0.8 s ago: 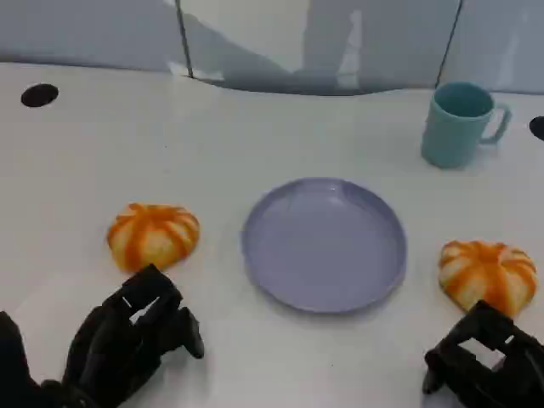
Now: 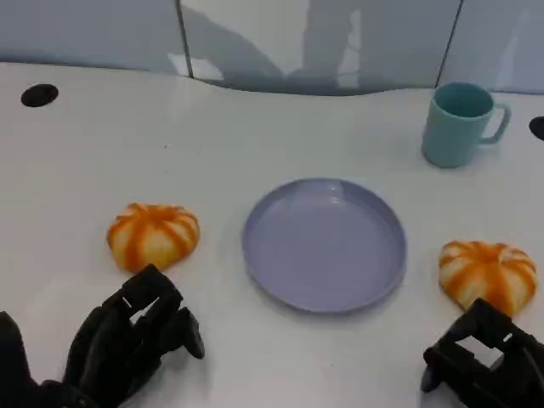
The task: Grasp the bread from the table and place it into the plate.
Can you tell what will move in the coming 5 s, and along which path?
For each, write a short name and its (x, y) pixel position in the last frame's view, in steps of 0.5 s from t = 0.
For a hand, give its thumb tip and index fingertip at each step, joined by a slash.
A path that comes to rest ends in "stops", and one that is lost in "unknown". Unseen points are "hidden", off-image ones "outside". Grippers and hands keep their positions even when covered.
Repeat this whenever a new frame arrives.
orange striped bread roll: (153, 237) (153, 237) (153, 237) (153, 237) (153, 237) (153, 237) (153, 237) (153, 239) (153, 246) (156, 230) (202, 214)
left robot hand: (200, 356)/(177, 306) (194, 332)/(181, 268) (188, 307)/(185, 231) (182, 283)/(190, 193) (176, 276)/(193, 184) (173, 270)/(191, 193) (168, 267)/(183, 210) (162, 267)/(178, 220) (161, 273)/(179, 229) (164, 259)/(181, 216) (203, 244)/(227, 204)
right robot hand: (426, 389)/(435, 349) (420, 386)/(430, 346) (415, 383)/(424, 343) (410, 380)/(419, 340) (413, 385)/(423, 343) (414, 387)/(424, 344) (414, 389)/(425, 346) (416, 391)/(427, 348) (418, 392)/(428, 349) (417, 389)/(427, 346) (416, 388)/(426, 345)

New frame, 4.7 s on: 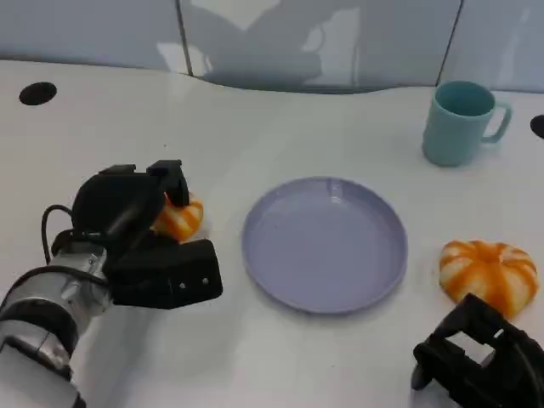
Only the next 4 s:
orange striped bread roll: (158, 217) (231, 212) (305, 207) (332, 214) (328, 228) (324, 243) (322, 249) stops
left robot hand: (166, 247)/(182, 204) (228, 242)/(256, 203) (291, 237)/(331, 203) (319, 235)/(360, 191) (324, 233)/(358, 172) (329, 232)/(357, 154) (301, 253)/(314, 174) (250, 289)/(245, 222) (200, 326)/(175, 269)

